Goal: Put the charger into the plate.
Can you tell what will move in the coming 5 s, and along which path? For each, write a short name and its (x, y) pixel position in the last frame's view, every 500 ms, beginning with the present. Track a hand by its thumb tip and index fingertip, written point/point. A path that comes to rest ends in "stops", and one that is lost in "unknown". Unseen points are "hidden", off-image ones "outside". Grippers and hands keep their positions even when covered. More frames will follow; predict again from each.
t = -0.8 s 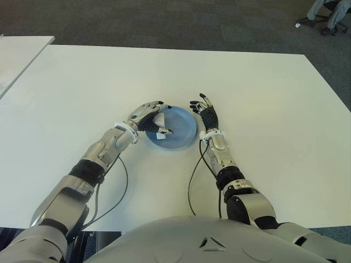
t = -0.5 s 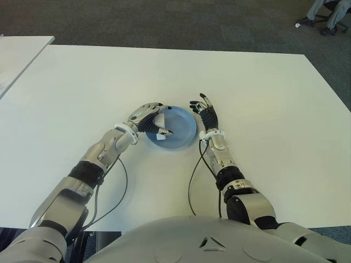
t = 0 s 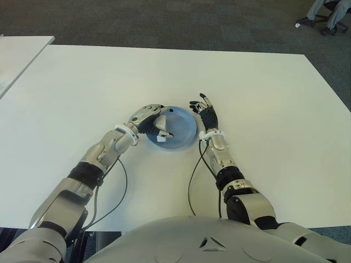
left robot hand: (173, 136)/(172, 111) (174, 133)/(172, 105) (177, 129)/(174, 100) (178, 128)/(175, 99) (180, 127)/(176, 98) (174, 120)/(169, 91) (142, 99)/(131, 76) (136, 103)/(122, 82) (126, 111)/(115, 96) (133, 111)/(125, 99) (139, 113)/(131, 100)
right robot hand: (192, 107)/(201, 94) (191, 107)/(200, 94) (191, 107)/(199, 94) (190, 107)/(199, 94) (190, 107)/(199, 94) (190, 107)/(199, 94) (190, 107)/(198, 94) (191, 107)/(199, 95) (194, 108)/(203, 96) (198, 107)/(206, 96) (200, 106)/(207, 96)

